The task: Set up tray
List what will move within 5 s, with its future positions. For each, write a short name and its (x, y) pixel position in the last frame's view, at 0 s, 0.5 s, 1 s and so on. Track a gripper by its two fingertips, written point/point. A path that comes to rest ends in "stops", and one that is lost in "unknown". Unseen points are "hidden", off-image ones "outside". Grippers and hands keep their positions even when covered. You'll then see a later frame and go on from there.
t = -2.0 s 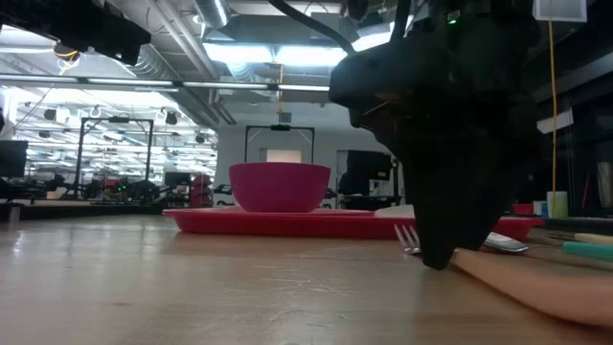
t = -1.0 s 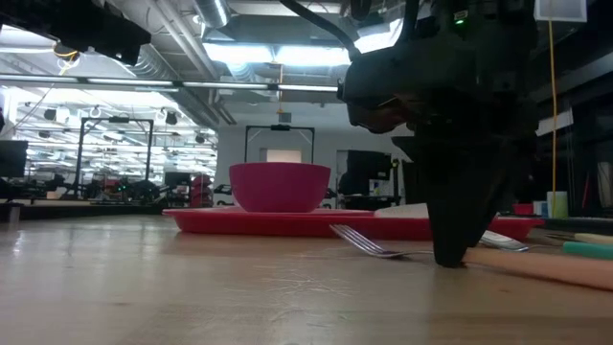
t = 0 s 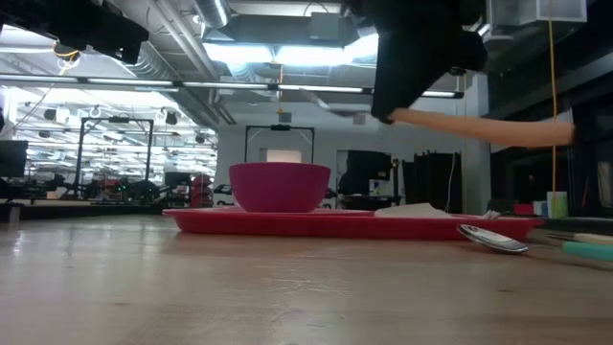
fork with peach handle: (443, 122) (432, 124) (411, 126) (390, 128) (379, 130) (375, 132) (373, 130) (372, 129) (382, 134) (411, 148) (437, 171)
robot's left gripper: (146, 35)/(146, 35) (146, 34)/(146, 34) (150, 38)/(150, 38) (166, 55)/(165, 54) stops
robot's right gripper: (379, 121)/(383, 124) (387, 115)/(390, 118) (383, 121)/(384, 122) (366, 113)/(366, 114) (353, 114)/(353, 115) (351, 114)/(352, 115) (349, 110)/(350, 111) (349, 110)/(351, 112) (354, 110)/(355, 112) (391, 135)/(394, 137) (417, 163)/(420, 165)

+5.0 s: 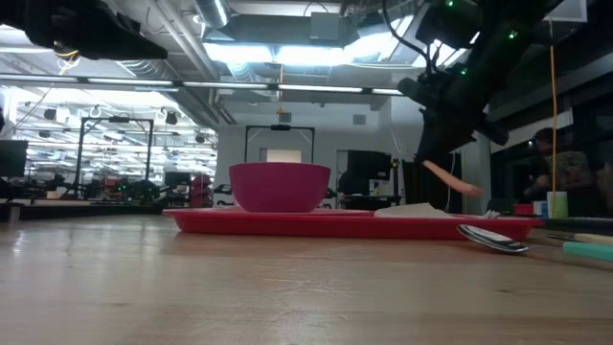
fork with peach handle: (437, 171) (442, 173) (434, 188) (434, 195) (434, 201) (434, 205) (433, 208) (433, 210) (432, 213) (431, 216) (429, 219)
robot's left gripper: (166, 55)/(166, 55) (166, 54)/(166, 54) (160, 29)/(160, 29) (163, 23)/(163, 23) (165, 27)/(165, 27) stops
robot's right gripper: (417, 163)/(420, 165) (422, 167)/(425, 168) (416, 181)/(420, 182) (417, 191)/(421, 192) (421, 194)/(425, 196) (422, 210)/(426, 211) (422, 209)/(426, 211) (422, 209)/(426, 210) (418, 221)/(422, 222) stops

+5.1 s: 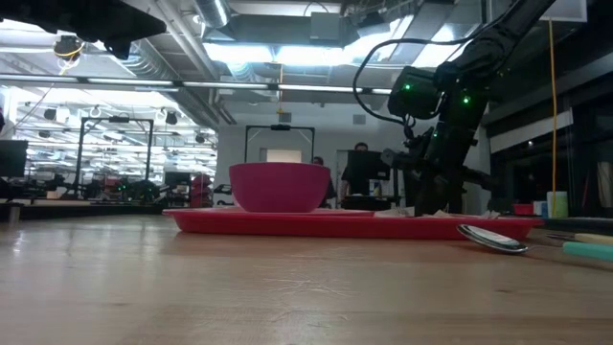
robot's right gripper: (416, 220)/(422, 221) (416, 220)/(422, 221) (416, 220)/(423, 221) (412, 219)/(426, 222) (402, 188)/(415, 193) (369, 135)/(376, 140) (374, 112)/(377, 121) (412, 87)/(412, 87) (438, 39)/(438, 39) outside outside

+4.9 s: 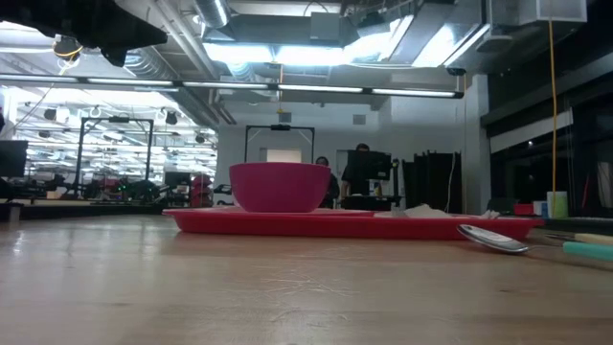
spoon with teal handle: (559, 247) (559, 247) (559, 247) (559, 247) (559, 247) (559, 247) (559, 247) (561, 247) (549, 243) (517, 197) (477, 126)
robot's right gripper: outside (545, 4)/(543, 10) (585, 114)/(583, 117) outside (604, 172)/(603, 176) (578, 170)/(581, 176) (608, 249)/(610, 246) outside outside (567, 242)/(569, 242) (460, 119)/(461, 123)

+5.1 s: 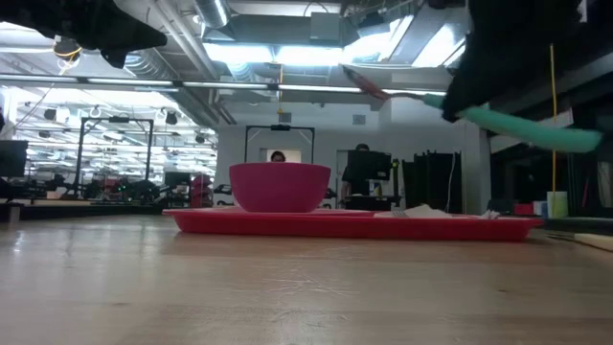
spoon with teal handle: (469, 112) (406, 142) (385, 136) (358, 116) (366, 106) (386, 127) (393, 134) (394, 134) (395, 137) (398, 140) (403, 166)
robot's left gripper: (166, 42)/(166, 41) (166, 41)/(166, 41) (166, 41)/(166, 41) (166, 41)/(166, 41) (166, 42)/(166, 41) (166, 42)/(166, 41) (156, 34)/(156, 33) (133, 24)/(132, 24) (145, 46)/(145, 46) (154, 51)/(153, 50) (161, 65)/(160, 64)
robot's right gripper: (450, 114)/(451, 118) (390, 139)/(392, 143) (375, 127)/(376, 132) (346, 115)/(349, 119) (355, 101)/(359, 103) (379, 131)/(384, 132) (385, 137)/(390, 138) (386, 137)/(391, 138) (386, 138)/(391, 139) (386, 139)/(391, 140) (394, 171)/(400, 172)

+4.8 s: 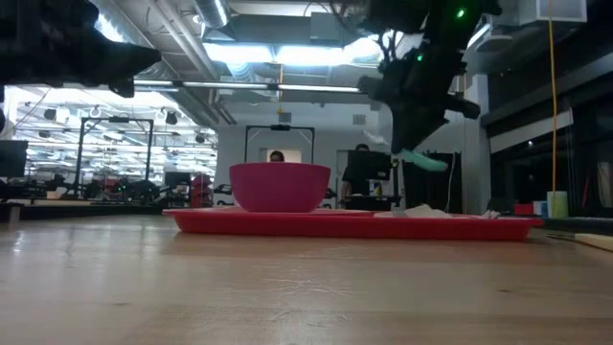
spoon with teal handle: (402, 153) (405, 186) (400, 189) (409, 210) (407, 215) (407, 219) stops
robot's left gripper: (159, 56)/(158, 55) (161, 64)/(160, 64) (163, 67)/(163, 67) stops
robot's right gripper: (395, 154)/(401, 154) (398, 190)/(403, 190) (393, 193)/(399, 193) (404, 215)/(410, 216) (401, 223)/(407, 224) (402, 227)/(408, 228) (404, 227)/(410, 228) (399, 227)/(412, 229) (396, 215)/(409, 218) (388, 177)/(400, 180) (378, 131)/(388, 135)

